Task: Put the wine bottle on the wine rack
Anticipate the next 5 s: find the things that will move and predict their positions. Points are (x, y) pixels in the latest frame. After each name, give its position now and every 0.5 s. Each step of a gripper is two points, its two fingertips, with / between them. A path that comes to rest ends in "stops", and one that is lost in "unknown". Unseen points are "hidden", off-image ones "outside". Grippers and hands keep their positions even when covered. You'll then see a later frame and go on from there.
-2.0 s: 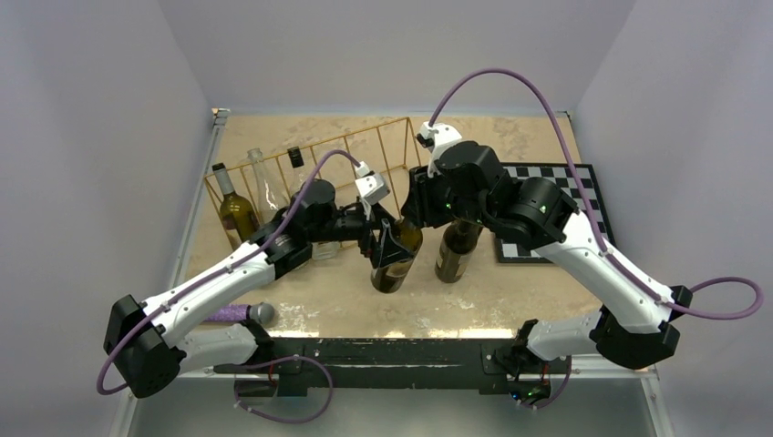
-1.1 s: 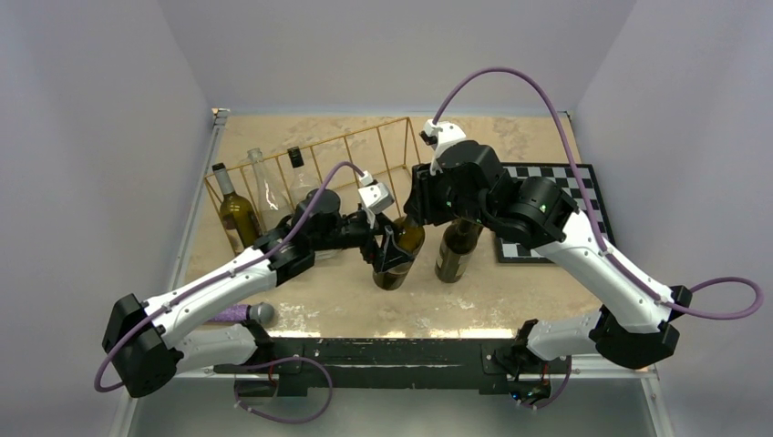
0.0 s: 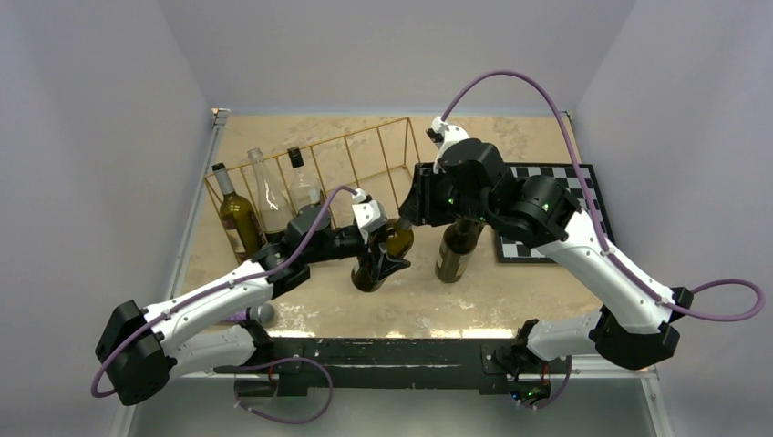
olive wine bottle with silver neck: (388, 250) (371, 232) (355, 215) (343, 204) (345, 200) stops
robot's left gripper: (398, 230)/(409, 261) (393, 230)/(407, 257) (356, 215)/(383, 228) (330, 195)/(360, 193) (329, 192)/(358, 188) (333, 190)/(362, 186) (333, 190)/(361, 186) (333, 191)/(361, 186) (332, 191)/(361, 186) (325, 186)/(358, 178) (314, 177)/(350, 166)
robot's right gripper: (403, 209)/(415, 207) (388, 205)/(421, 199) (417, 187)/(453, 179) (414, 206)/(450, 197) (420, 213)/(455, 203) stops

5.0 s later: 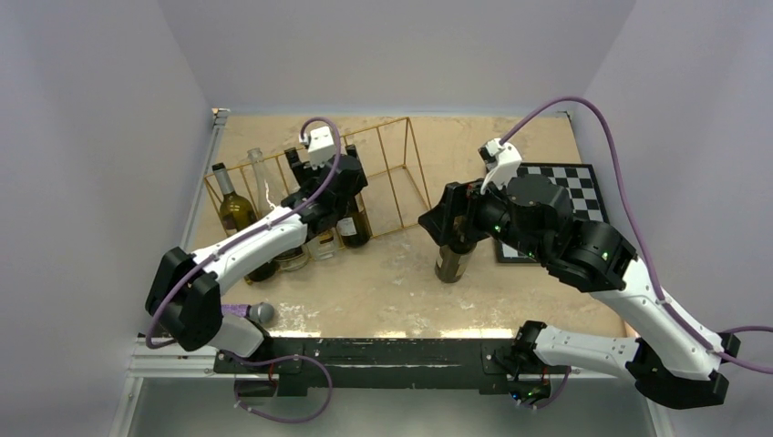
dark wine bottle with white label: (458, 243) (458, 243) (458, 243) (458, 243) (456, 246) (436, 260) (421, 277) (416, 280) stops
robot's left gripper: (316, 178)/(351, 168) (322, 153)/(360, 155) (336, 150)/(371, 168) (364, 173)/(391, 193) (364, 182)/(390, 201) (398, 215)/(408, 247) (426, 224)/(427, 257) (439, 242)/(435, 262) (440, 245)/(438, 255) (440, 236)/(439, 251) (442, 231)/(441, 249)
robot's right gripper: (421, 218)/(457, 207) (443, 220)/(477, 210) (454, 225)/(477, 220) (453, 220)/(475, 217) (458, 218)/(471, 216) (443, 229)/(453, 223) (425, 240)/(434, 232) (421, 240)/(428, 231) (422, 234)/(431, 226) (419, 221)/(429, 215) (420, 215)/(429, 209)

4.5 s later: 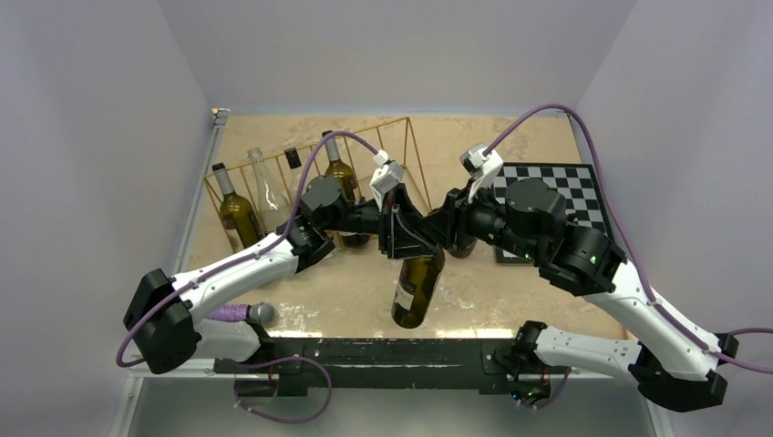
dark wine bottle with white label: (420, 279) (415, 281) (410, 282) (403, 280) (380, 206) (377, 189) stops
robot's left gripper: (440, 236)/(439, 251) (443, 231)/(441, 248) (444, 235)/(443, 244) (424, 237)/(428, 245) (375, 165)/(386, 167) (368, 154)/(380, 154) (365, 147)/(376, 146) (367, 149)/(378, 148) (368, 151)/(382, 150) (352, 151)/(382, 149) (351, 134)/(386, 135)
robot's right gripper: (419, 220)/(429, 214) (420, 216)/(429, 209) (421, 216)/(431, 211) (435, 193)/(468, 180) (456, 199)/(488, 188) (461, 213)/(492, 204) (460, 217)/(491, 209) (456, 219)/(488, 211) (455, 219)/(488, 211) (451, 220)/(485, 212) (462, 213)/(502, 209)

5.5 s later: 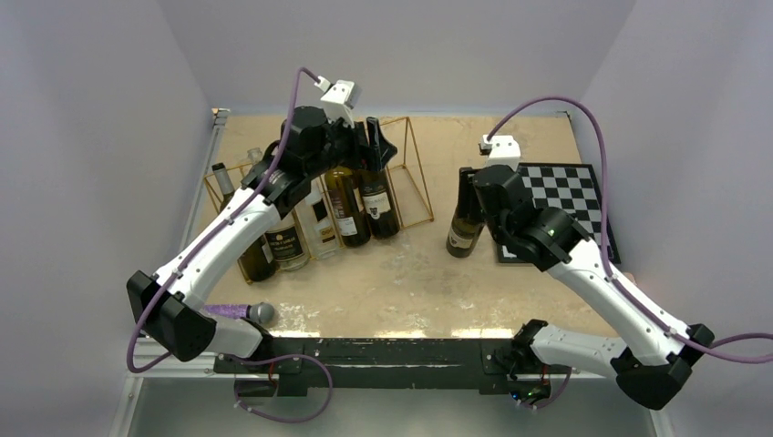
green wine bottle with black neck: (466, 222) (465, 222) (453, 234) (433, 252) (424, 259) (424, 253) (415, 233) (419, 201) (416, 183) (409, 172) (409, 175)
robot's left gripper: (363, 140)/(395, 149) (377, 161)/(402, 176) (424, 207)/(434, 230) (440, 221)/(443, 246) (446, 235)/(444, 255) (438, 225)/(444, 246) (415, 209)/(432, 228) (416, 172)/(441, 185) (406, 164)/(433, 169) (394, 158)/(421, 157) (392, 164)/(419, 159)
robot's right gripper: (463, 195)/(490, 193) (471, 193)/(481, 192) (463, 206)/(475, 203) (448, 220)/(457, 215) (444, 223)/(453, 218) (433, 220)/(462, 203) (444, 211)/(477, 197) (463, 215)/(498, 204) (466, 226)/(500, 216) (464, 236)/(498, 227) (462, 241)/(496, 232)

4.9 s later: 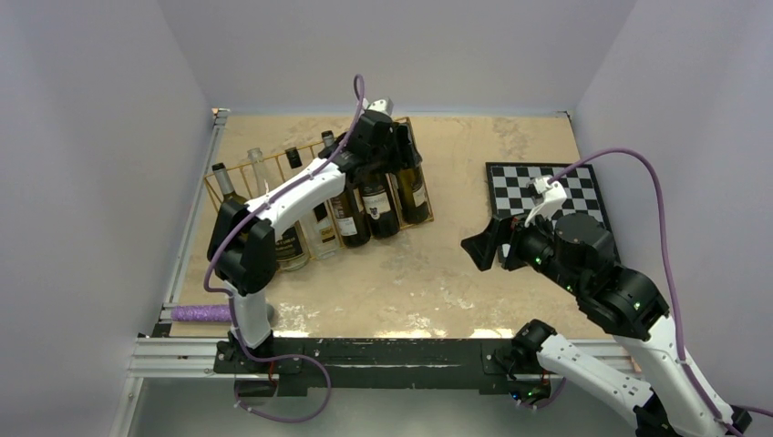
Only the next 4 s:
robot's left gripper: (393, 163)/(419, 159) (394, 162)/(421, 157) (394, 163)/(420, 158) (392, 162)/(419, 157) (388, 160)/(416, 153) (388, 167)/(420, 160) (383, 165)/(417, 159) (349, 159)/(388, 159) (245, 200)/(289, 199)
robot's right gripper: (462, 241)/(496, 232) (461, 242)/(495, 233) (460, 241)/(494, 234) (459, 241)/(493, 233) (458, 243)/(491, 235) (457, 243)/(490, 235) (455, 242)/(489, 234) (490, 225)/(531, 225) (521, 214)/(567, 219)

